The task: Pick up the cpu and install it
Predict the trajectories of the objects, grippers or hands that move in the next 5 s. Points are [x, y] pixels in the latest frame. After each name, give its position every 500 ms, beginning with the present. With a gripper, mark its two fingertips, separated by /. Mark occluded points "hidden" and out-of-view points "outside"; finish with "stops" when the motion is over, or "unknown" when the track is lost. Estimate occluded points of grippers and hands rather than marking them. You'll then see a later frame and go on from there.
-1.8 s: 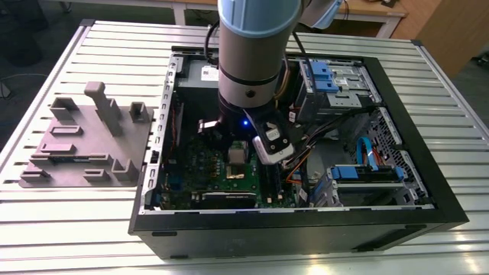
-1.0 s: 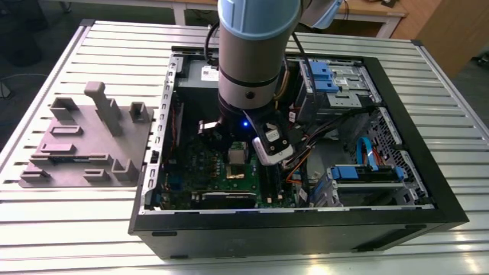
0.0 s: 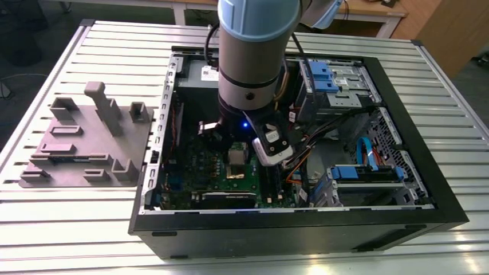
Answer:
square silver CPU: [237, 157] [236, 160] [236, 162] [236, 164] [236, 165] stops
gripper: [250, 161]/[231, 161] [250, 163]/[231, 164] [249, 166]/[230, 166] [249, 168]/[230, 169] [249, 170]/[230, 170] stops

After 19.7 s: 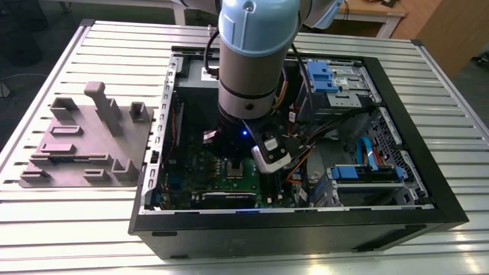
gripper: [240, 167]/[239, 167] [240, 167]/[239, 167] [239, 167]/[239, 167] [239, 166]/[239, 166] [240, 165]/[239, 165] [240, 164]/[239, 164] [240, 161]/[240, 161] [240, 160]/[240, 160] [240, 160]/[240, 160] [240, 160]/[240, 160] [240, 156]/[240, 156]

